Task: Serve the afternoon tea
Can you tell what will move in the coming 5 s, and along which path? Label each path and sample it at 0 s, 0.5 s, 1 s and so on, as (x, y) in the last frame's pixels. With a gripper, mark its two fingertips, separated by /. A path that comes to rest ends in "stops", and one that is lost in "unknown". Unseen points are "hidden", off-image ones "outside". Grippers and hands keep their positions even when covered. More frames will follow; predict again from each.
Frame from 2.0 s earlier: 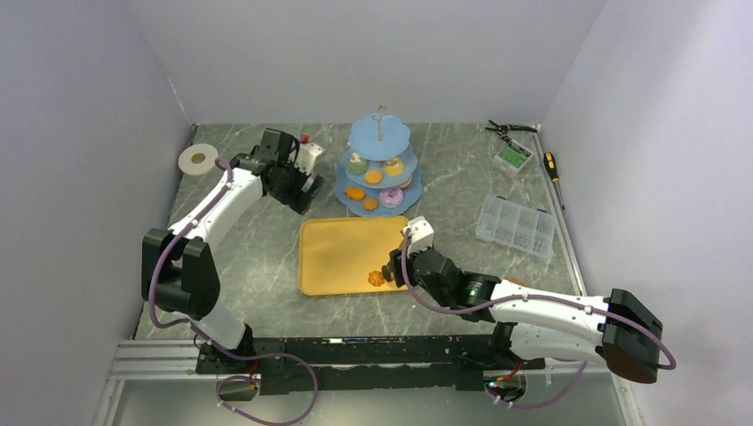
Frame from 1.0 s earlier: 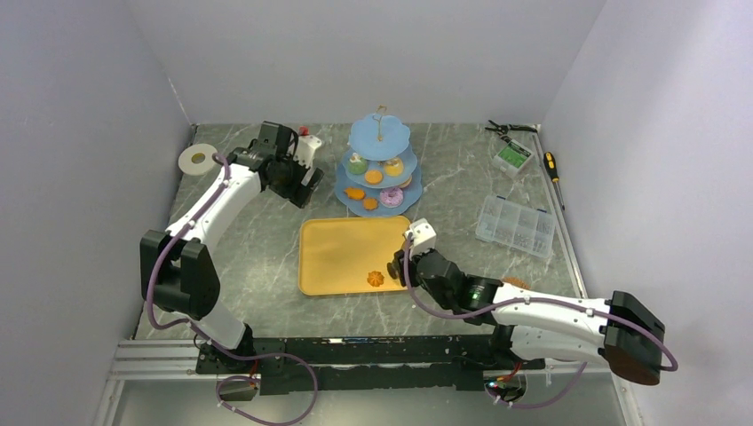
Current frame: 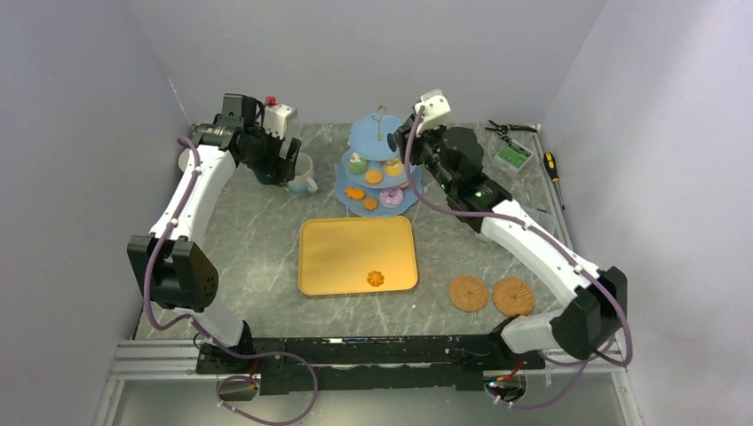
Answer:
black tongs: (399, 139) (396, 137) (399, 131) (384, 203) (377, 258) (373, 272) (372, 274) (373, 265) (368, 236) (364, 196) (364, 149)
robot's right gripper: (396, 133)/(414, 125) (389, 129)/(410, 117) (395, 125)/(416, 113) (380, 194)/(398, 178) (370, 255)/(385, 239) (368, 265)/(383, 251) (367, 268)/(382, 254) (368, 271)/(381, 259) (369, 260)/(381, 249) (357, 170)/(372, 159) (354, 129)/(369, 119)

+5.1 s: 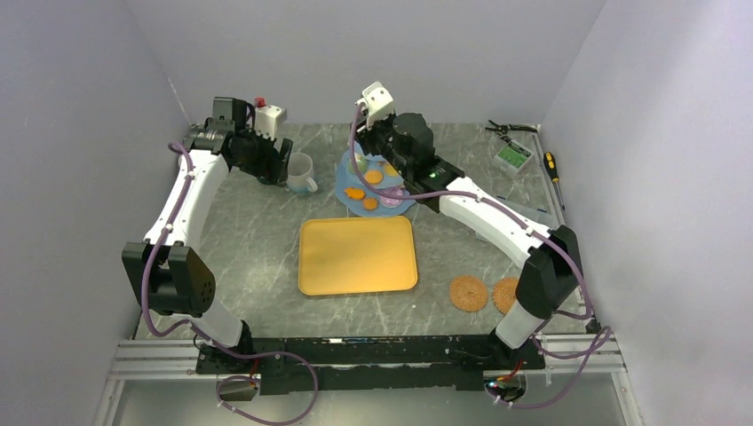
black tongs: (364, 139) (359, 137) (361, 162) (366, 231) (374, 255) (366, 253) (355, 247) (354, 246) (354, 246) (354, 246) (343, 247)
robot's left gripper: (258, 166)/(287, 177) (257, 166)/(285, 177) (254, 165)/(283, 175) (252, 161)/(282, 173) (251, 160)/(281, 172) (252, 160)/(282, 172) (256, 162)/(284, 174) (264, 183)/(289, 197) (288, 221)/(307, 238) (286, 225)/(304, 244) (286, 215)/(303, 234)
robot's right gripper: (354, 127)/(370, 117) (349, 128)/(369, 115) (353, 155)/(370, 142) (362, 222)/(376, 218) (373, 242)/(385, 247) (369, 248)/(380, 258) (351, 238)/(370, 260) (361, 224)/(386, 242) (405, 227)/(435, 238) (430, 250)/(461, 265) (441, 271)/(472, 289)

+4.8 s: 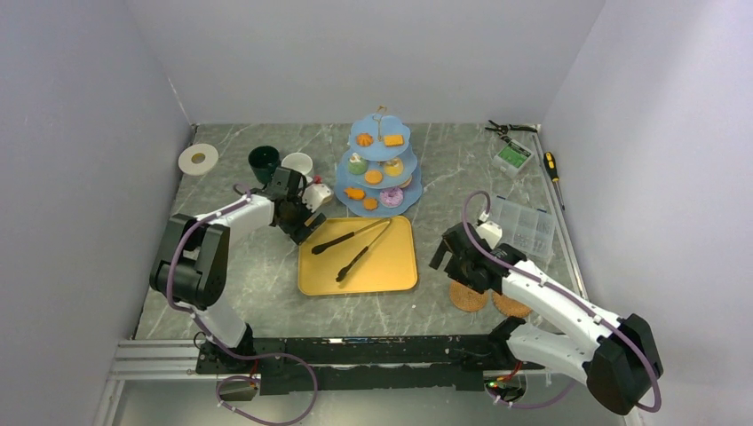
yellow tray: (358, 255) (331, 258) (294, 254) (265, 252) (256, 250) (249, 248) stops
black tongs: (354, 246) (328, 248) (290, 244) (260, 241) (254, 240) stops
round woven coaster: (468, 293) (468, 293) (451, 279) (416, 260) (375, 245) stops
round woven coaster: (513, 297) (513, 297) (513, 297) (513, 297) (513, 297) (513, 297) (513, 297) (513, 297) (497, 285) (455, 259) (422, 243)
robot's left gripper: (287, 219)/(305, 238) (259, 219)/(278, 238) (214, 223)/(232, 243) (193, 220)/(210, 240) (192, 206)/(209, 225) (203, 187)/(224, 206) (219, 190)/(241, 208) (227, 191)/(249, 207) (230, 186)/(251, 200) (226, 178)/(248, 189) (224, 179)/(248, 189)
robot's right gripper: (437, 263)/(467, 280) (442, 278)/(472, 295) (437, 280)/(469, 293) (381, 250)/(412, 256) (345, 241)/(374, 245) (424, 233)/(454, 250) (480, 254)/(504, 282) (484, 252)/(506, 280) (472, 248)/(494, 273) (415, 231)/(441, 248) (382, 226)/(407, 232)

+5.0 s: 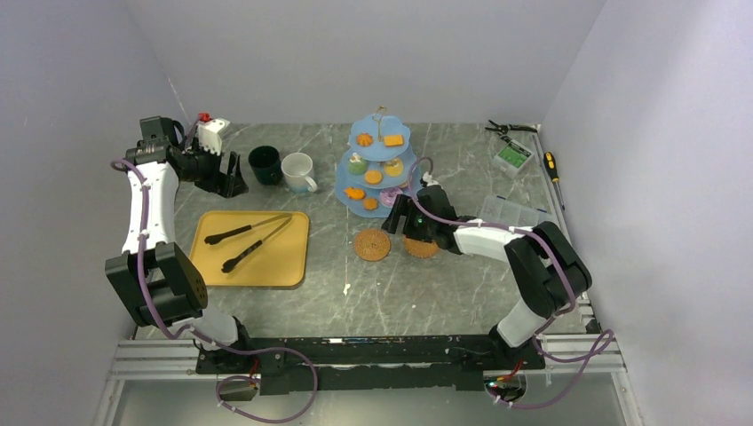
round woven coaster: (372, 245) (372, 245) (372, 245) (359, 242) stops
dark green mug: (266, 165) (266, 165) (266, 165) (266, 165) (266, 165) (266, 165) (266, 165) (266, 165) (266, 165) (259, 177) (264, 189)
robot's left gripper: (224, 179)/(248, 189) (223, 179)/(247, 188) (222, 179)/(246, 188) (219, 175)/(244, 185) (219, 175)/(244, 184) (218, 173)/(242, 180) (231, 157)/(253, 164) (243, 155)/(260, 161) (261, 162)/(261, 162) (251, 172)/(253, 172) (245, 180)/(246, 180)
robot's right gripper: (382, 226)/(407, 233) (370, 229)/(392, 226) (359, 245)/(371, 241) (334, 244)/(346, 239) (373, 231)/(389, 229) (405, 245)/(418, 245) (395, 240)/(410, 239) (384, 239)/(406, 235) (390, 241)/(411, 237) (379, 239)/(401, 233) (318, 218)/(345, 199)

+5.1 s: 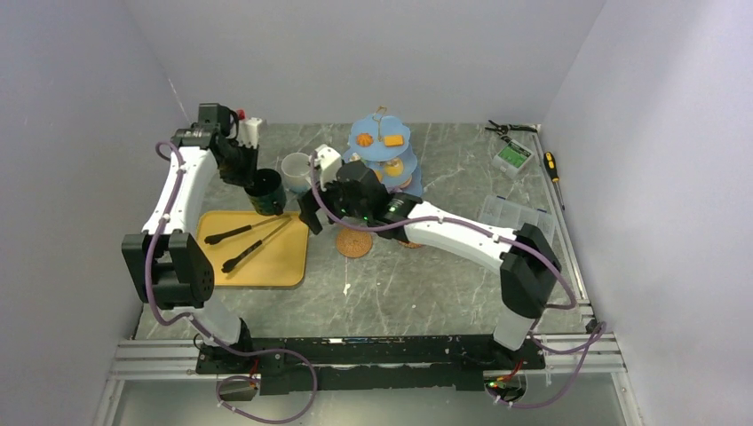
dark green mug: (267, 192) (269, 194) (269, 194) (272, 193) (302, 207) (347, 233) (388, 224) (403, 219) (413, 216) (414, 221) (415, 222)
robot's left gripper: (254, 187)/(256, 187) (268, 195)/(270, 195) (269, 191)/(270, 191) (270, 191)/(273, 191) (267, 194)/(296, 200) (275, 180)/(304, 188) (263, 177)/(292, 181) (257, 176)/(286, 179) stops
robot's right gripper: (300, 217)/(326, 194) (278, 234)/(297, 208) (290, 221)/(300, 209) (301, 215)/(304, 211) (315, 219)/(319, 216) (367, 251)/(370, 248) (411, 243)/(416, 241) (420, 239)/(425, 238) (420, 238)/(425, 237) (418, 243)/(423, 242) (411, 246)/(433, 240)

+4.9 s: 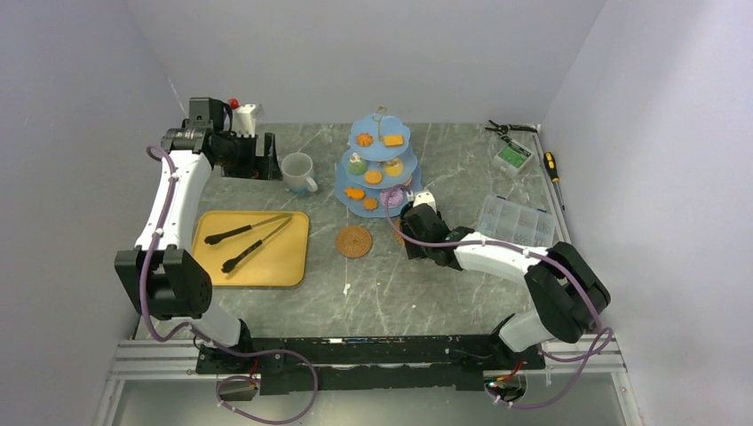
white and blue mug: (299, 172) (299, 172) (299, 172) (299, 172) (304, 185) (309, 198) (311, 205) (324, 219) (340, 230) (349, 231) (352, 232)
robot's left gripper: (253, 175)/(282, 177) (262, 161)/(287, 163) (276, 165)/(290, 165) (289, 167)/(290, 167) (288, 188)/(288, 188) (294, 185)/(295, 186) (301, 194)/(301, 194) (293, 192)/(317, 198) (291, 186)/(319, 191) (279, 183)/(307, 185) (275, 182)/(304, 183)
robot's right gripper: (412, 246)/(431, 241) (404, 232)/(432, 227) (402, 235)/(430, 231) (382, 232)/(408, 225) (346, 214)/(372, 202) (318, 226)/(341, 208) (319, 224)/(331, 214) (335, 229)/(339, 226) (358, 244)/(362, 240) (363, 247)/(367, 244) (365, 252)/(369, 249)

